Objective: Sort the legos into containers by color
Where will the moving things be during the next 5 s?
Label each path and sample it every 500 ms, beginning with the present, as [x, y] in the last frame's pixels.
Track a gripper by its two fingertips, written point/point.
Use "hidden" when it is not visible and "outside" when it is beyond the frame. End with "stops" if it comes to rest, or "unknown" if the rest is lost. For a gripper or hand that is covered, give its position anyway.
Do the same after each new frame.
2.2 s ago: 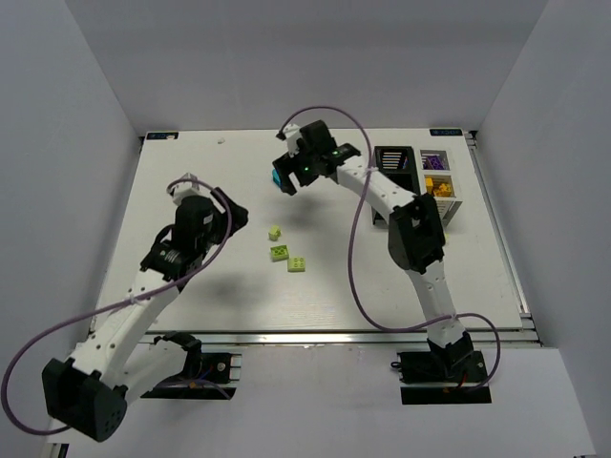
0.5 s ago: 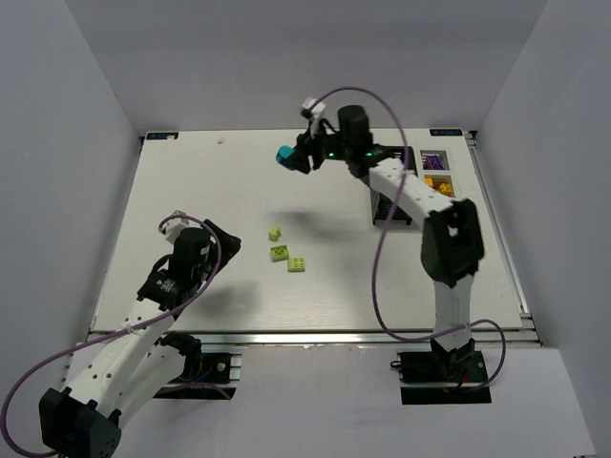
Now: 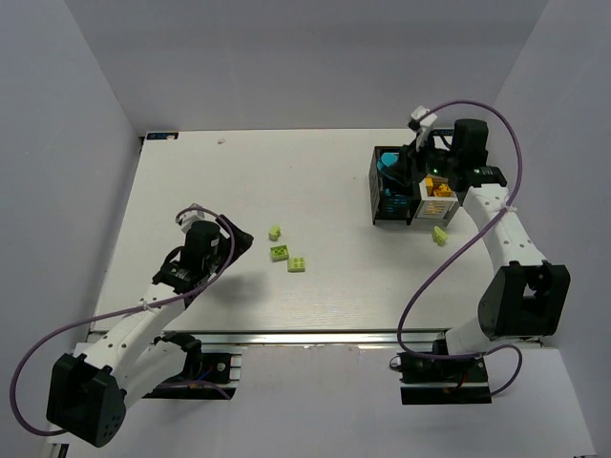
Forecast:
teal rounded lego brick: [388, 161] [391, 176] [391, 178] [394, 186] [397, 194] stops
robot's left gripper: [232, 252]/[250, 237] [238, 253]/[257, 240] [237, 255]/[256, 241] [238, 256]/[256, 242] [250, 245]/[252, 243] [248, 247]/[256, 241] stops
robot's right gripper: [383, 169]/[393, 159] [390, 183]/[400, 174] [389, 185]/[399, 177] [389, 182]/[409, 166] [435, 173]/[440, 169] [438, 235]/[457, 224] [432, 233]/[452, 230] [435, 234]/[450, 233] [436, 234]/[449, 234] [430, 236]/[449, 234] [428, 235]/[445, 221]

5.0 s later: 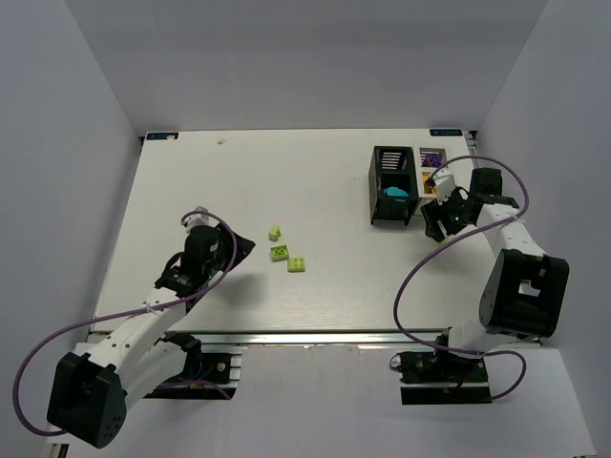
lime curved lego brick: [441, 237] hidden hidden hidden [414, 233] [397, 146] [393, 142] [391, 150] hidden hidden hidden
robot's left gripper: [244, 249]/[252, 242] [244, 250]/[252, 243] [245, 251]/[253, 244] [245, 251]/[253, 244] [249, 251]/[259, 243] [248, 248]/[262, 238] [247, 251]/[262, 240] [252, 243]/[268, 231] [260, 229]/[272, 224] [262, 232]/[279, 232] [263, 231]/[276, 233]
robot's right gripper: [427, 233]/[445, 221] [437, 242]/[448, 226] [437, 244]/[445, 233] [436, 242]/[440, 237] [416, 234]/[418, 228] [398, 146]/[402, 140] [393, 150]/[398, 145] [390, 155]/[404, 142] [372, 171]/[374, 168] [362, 211]/[367, 196] [361, 209]/[367, 195]

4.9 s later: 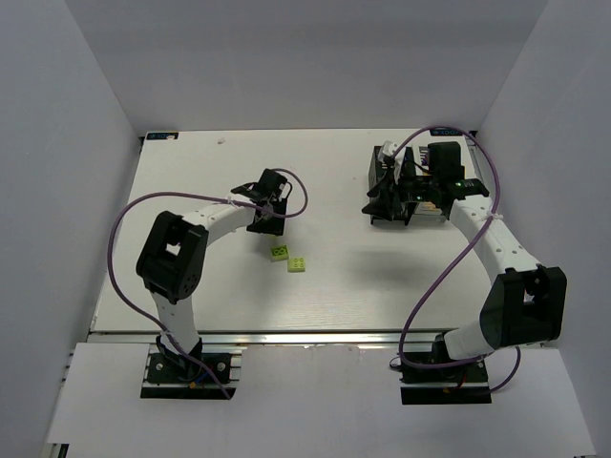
small lime lego brick: [274, 233] [274, 233] [315, 182] [367, 148] [385, 140] [391, 150] hidden hidden hidden hidden hidden
robot's left gripper: [261, 231]/[276, 233] [269, 229]/[276, 231] [308, 190]/[314, 189] [366, 143]/[371, 142] [382, 143]/[388, 144] [387, 154]/[393, 156] [383, 148]/[395, 150] [332, 144]/[347, 146] [247, 208]/[267, 200] [217, 237]/[240, 225] [211, 248]/[234, 235]
robot's right gripper: [361, 209]/[367, 194] [361, 208]/[367, 195] [387, 171]/[387, 171] [406, 165]/[406, 165] [415, 172]/[415, 172] [417, 174]/[417, 174] [406, 182]/[420, 174] [370, 235]/[373, 205] [320, 276]/[317, 254] [298, 274]/[297, 250] [297, 270]/[296, 258]

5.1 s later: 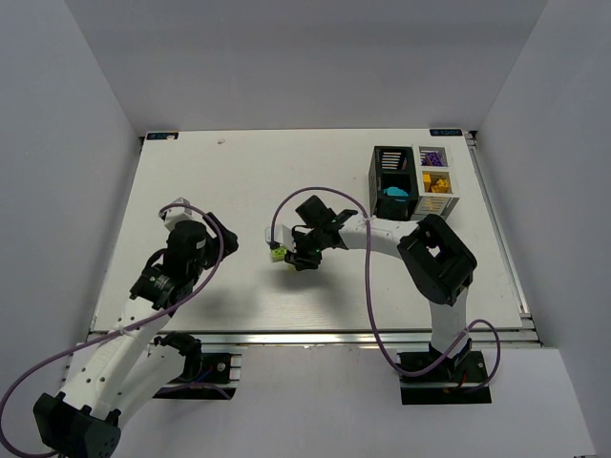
pale lime square lego brick: [297, 264] [300, 261] [334, 203] [363, 155] hidden hidden hidden hidden hidden hidden hidden
robot's left gripper: [211, 248]/[234, 235] [215, 253]/[237, 240] [224, 250]/[246, 237] [230, 249]/[250, 236] [230, 251]/[251, 237] [232, 254]/[252, 241] [232, 253]/[252, 240] [222, 260]/[242, 245] [215, 263]/[234, 247] [215, 268]/[235, 252] [218, 267]/[238, 251]
robot's right gripper: [297, 269]/[296, 258] [304, 265]/[303, 254] [335, 204]/[339, 194] [371, 156]/[378, 149] [384, 154]/[392, 148] [388, 162]/[402, 152] [366, 177]/[377, 153] [301, 255]/[304, 231] [292, 271]/[283, 246] [283, 263]/[278, 241] [283, 259]/[281, 249]

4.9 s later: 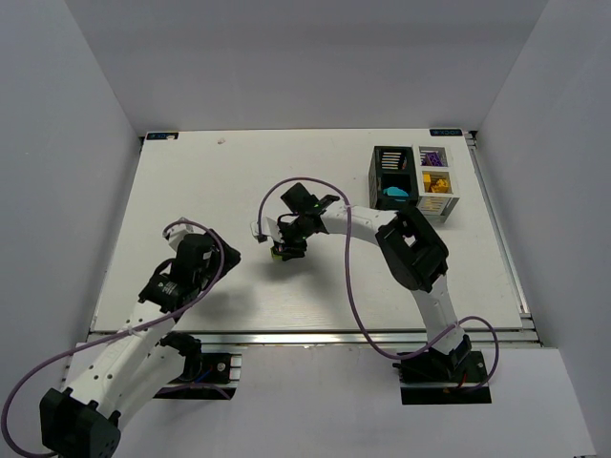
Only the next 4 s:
green square lego brick: [279, 253] [283, 233] [358, 168] [392, 150] [394, 155] [392, 161] stops
robot's left gripper: [217, 269]/[237, 253] [218, 265]/[238, 250] [225, 262]/[244, 247] [227, 262]/[247, 248] [230, 263]/[250, 248] [233, 260]/[255, 245] [242, 239]/[265, 226] [252, 221]/[275, 212] [251, 210]/[274, 202]
robot's right gripper: [283, 260]/[280, 248] [288, 239]/[287, 229] [363, 172]/[370, 163] [396, 158]/[404, 151] [389, 160]/[409, 144] [372, 178]/[392, 158] [359, 250]/[376, 230] [366, 235]/[389, 217] [372, 219]/[397, 205]

